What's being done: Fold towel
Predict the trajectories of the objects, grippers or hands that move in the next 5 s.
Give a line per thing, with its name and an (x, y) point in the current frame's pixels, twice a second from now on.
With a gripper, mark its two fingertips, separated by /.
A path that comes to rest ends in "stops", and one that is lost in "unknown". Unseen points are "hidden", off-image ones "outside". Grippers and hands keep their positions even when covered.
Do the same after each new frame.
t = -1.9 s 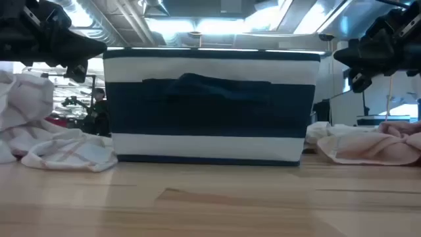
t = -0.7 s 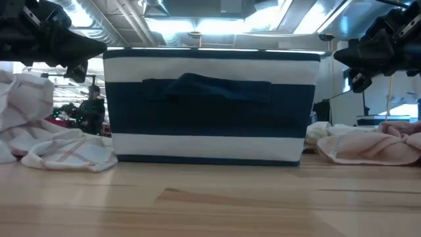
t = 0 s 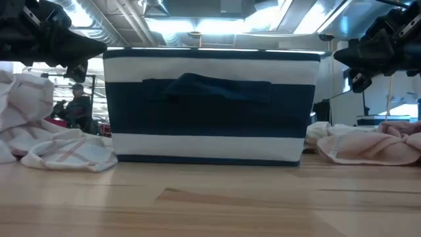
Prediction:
navy and white striped fabric basket: (210, 107) (210, 107) (210, 107) (210, 107) (210, 107) (210, 107) (196, 101) (196, 109) (179, 116) (164, 119) (165, 120)
robot's left gripper: (105, 48)/(104, 47) (106, 19)/(106, 18) (132, 11)/(132, 11) (168, 33)/(169, 32) (150, 73)/(156, 66) (141, 96)/(150, 91) (151, 106)/(153, 105) (173, 84)/(173, 84) (153, 87)/(153, 87) (132, 100)/(133, 100) (136, 81)/(144, 82)
robot's right gripper: (336, 57)/(335, 58) (335, 55)/(334, 56) (326, 43)/(326, 44) (330, 26)/(330, 27) (320, 53)/(320, 54) (315, 63)/(315, 63) stops

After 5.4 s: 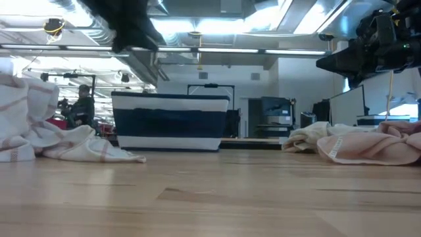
white towel with red checks: (41, 126) (41, 126) (41, 126) (41, 126) (41, 126) (42, 125) (48, 115) (108, 104) (128, 100) stops
robot's left gripper: (157, 46)/(160, 37) outside (88, 36)/(77, 32) (45, 102)/(17, 103) (44, 121)/(13, 124) (15, 131)/(5, 131) (76, 58)/(76, 57) outside outside stops
robot's right gripper: (316, 63)/(316, 64) (317, 56)/(317, 57) (317, 56)/(317, 56) (317, 55)/(317, 56) (317, 56)/(317, 57) (317, 56)/(317, 57) (319, 23)/(318, 25) outside (271, 67)/(267, 72) (255, 132)/(247, 129) (232, 144)/(230, 142)

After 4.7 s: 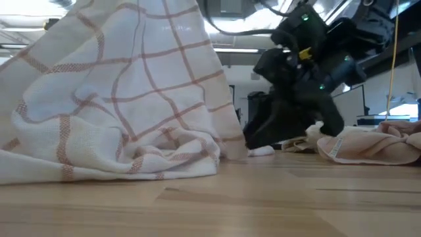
white towel with red checks: (125, 100) (141, 95) (209, 69) (230, 47) (209, 69) (189, 99) (194, 109) (196, 109) (196, 110) stops
robot's right gripper: (245, 147)/(237, 143) (240, 110)/(240, 110) outside outside outside (301, 72)/(301, 72) (320, 53)/(315, 58) outside outside/(211, 5) outside/(219, 5) outside

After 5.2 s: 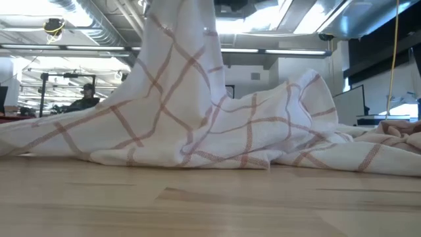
white towel with red checks: (199, 113) (200, 114) (215, 117) (237, 123) (251, 129) (251, 129) (251, 129) (241, 107) (247, 84) (270, 71) (266, 66)
robot's left gripper: outside outside outside (128, 32)/(125, 29) (41, 125)/(20, 128) (3, 165)/outside (8, 172)/(7, 173) (54, 76)/(54, 76) outside outside outside
robot's right gripper: outside outside outside (288, 5)/(288, 5) (296, 52)/(296, 52) (291, 51)/(291, 51) (291, 51)/(291, 51) outside outside outside outside

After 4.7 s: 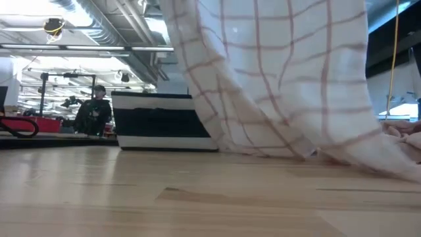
white towel with red checks: (280, 66) (257, 66) (235, 71) (229, 72) (210, 68) (303, 66) (355, 76) (223, 103) (173, 108) (175, 111) (180, 119)
robot's right gripper: outside outside outside outside outside outside outside outside (266, 1)/(266, 1) (266, 18)/(266, 18) (273, 30)/(273, 30)

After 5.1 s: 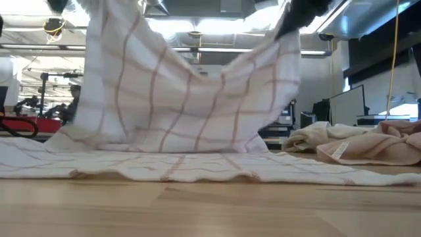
white towel with red checks: (181, 120) (183, 133) (184, 143) (184, 146) (182, 155) (181, 158) (183, 160) (187, 164) (191, 167) stops
robot's left gripper: outside (72, 69)/(72, 69) (93, 77)/(93, 77) (91, 82)/(94, 84) (12, 84)/(11, 81) outside outside outside (63, 106)/(58, 114) (60, 128)/(55, 139) (69, 126)/(68, 126)
robot's right gripper: (275, 38)/(275, 38) (270, 74)/(270, 75) (251, 89)/(251, 89) (258, 103)/(260, 101) (286, 85)/(284, 83) (274, 96)/(271, 99) (295, 169)/(291, 165) (324, 154)/(312, 154) (278, 119)/(275, 117) (279, 126)/(276, 123) (285, 121)/(281, 116)

